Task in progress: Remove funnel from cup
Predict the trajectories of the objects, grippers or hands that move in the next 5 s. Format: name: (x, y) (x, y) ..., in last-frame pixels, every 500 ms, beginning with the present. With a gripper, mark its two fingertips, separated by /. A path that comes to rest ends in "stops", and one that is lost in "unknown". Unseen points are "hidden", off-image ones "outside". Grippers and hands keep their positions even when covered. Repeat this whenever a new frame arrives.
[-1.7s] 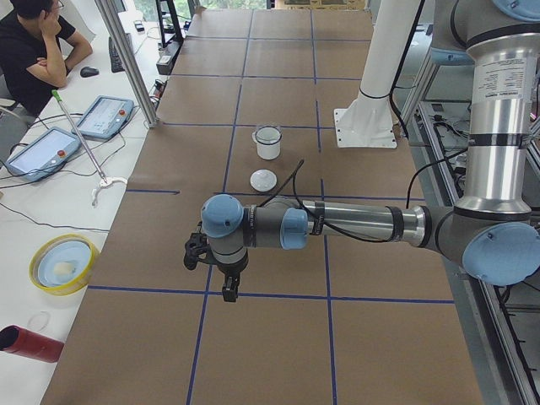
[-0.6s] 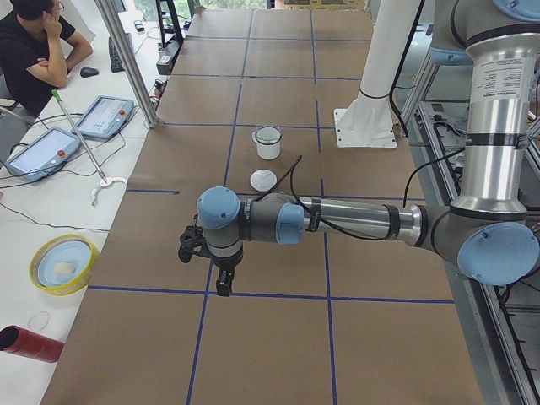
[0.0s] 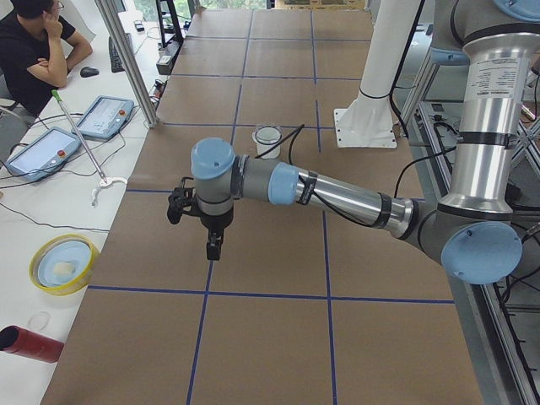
robot's left gripper: (215, 252)/(221, 224) (211, 185)/(217, 161) (225, 152)/(229, 133) (235, 148)/(240, 131) (249, 148)/(253, 132) (261, 147)/(264, 132) (264, 149)/(265, 137) (265, 146)/(265, 142) (267, 144)/(267, 142) (268, 142)/(268, 142) (268, 140)/(268, 139)

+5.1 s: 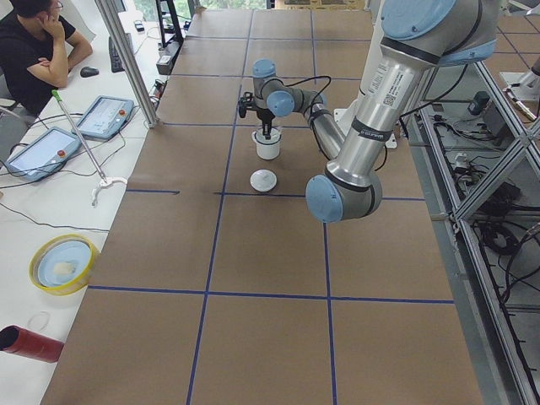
clear glass funnel: (268, 132) (263, 122) (256, 113) (238, 107) (221, 101) (196, 112) (187, 124) (186, 136) (185, 145) (189, 149) (197, 155)
robot's left gripper: (268, 140)/(269, 139) (265, 135)/(265, 135) (258, 123)/(258, 123) (246, 109)/(246, 108) (219, 111)/(219, 110) (191, 121)/(192, 120) (182, 135)/(182, 134) (184, 143)/(184, 143) (181, 151)/(181, 150) (181, 156)/(182, 155) (192, 165)/(193, 165)

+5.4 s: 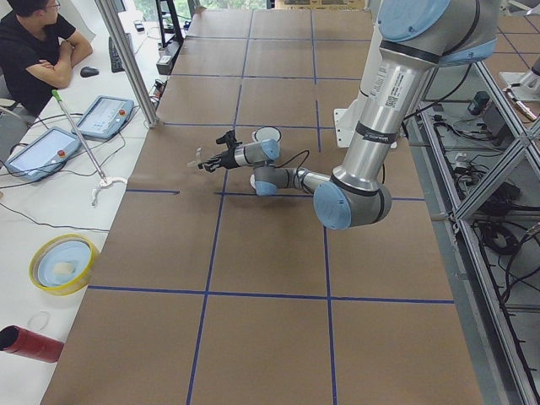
robot's left gripper: (200, 167)/(200, 166) (202, 167)/(203, 166) (200, 170)/(208, 162) (201, 160)/(213, 151) (210, 159)/(225, 150) (224, 170)/(237, 154) (236, 167)/(241, 149) (236, 165)/(239, 148) (243, 177)/(246, 161) (257, 182)/(258, 166) (262, 183)/(263, 167)

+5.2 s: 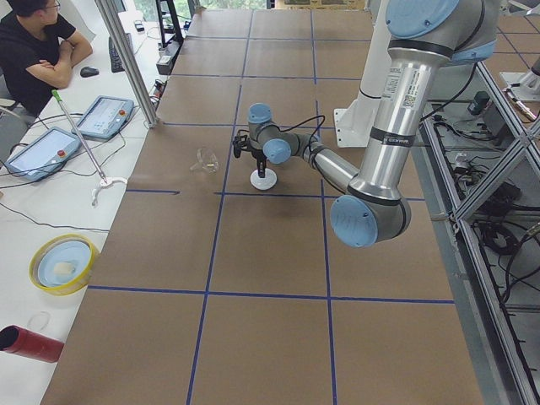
white round lid: (263, 179) (263, 179) (263, 179) (261, 172) (259, 163) (257, 154) (263, 140) (271, 124) (270, 126) (269, 130) (267, 133)
robot's left gripper: (263, 179)/(263, 168) (263, 177)/(263, 168) (263, 178)/(263, 170) (263, 178)/(263, 170) (263, 174)/(263, 168) (260, 159)/(261, 153) (259, 132)/(259, 126) (270, 123)/(269, 117) (269, 126)/(269, 120) (267, 129)/(267, 123) (266, 131)/(266, 125)

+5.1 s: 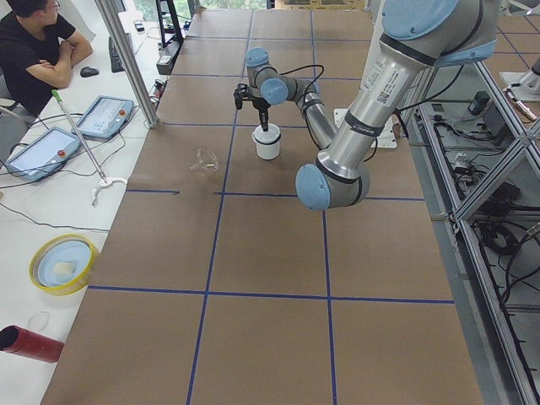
robot's left gripper: (266, 131)/(266, 125) (266, 131)/(265, 125) (266, 132)/(265, 126) (266, 132)/(265, 126) (266, 134)/(265, 119) (264, 130)/(264, 113) (231, 128)/(235, 110) (204, 161)/(216, 144) (184, 220)/(198, 198) (207, 283)/(219, 256) (225, 302)/(234, 272)

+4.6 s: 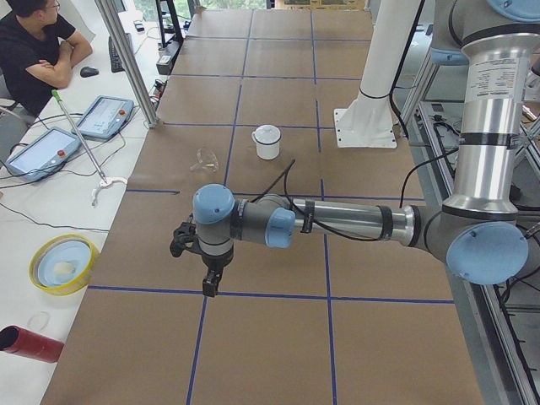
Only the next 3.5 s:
robot's left gripper: (212, 290)/(223, 262) (225, 301)/(234, 272) (228, 298)/(236, 268) stops

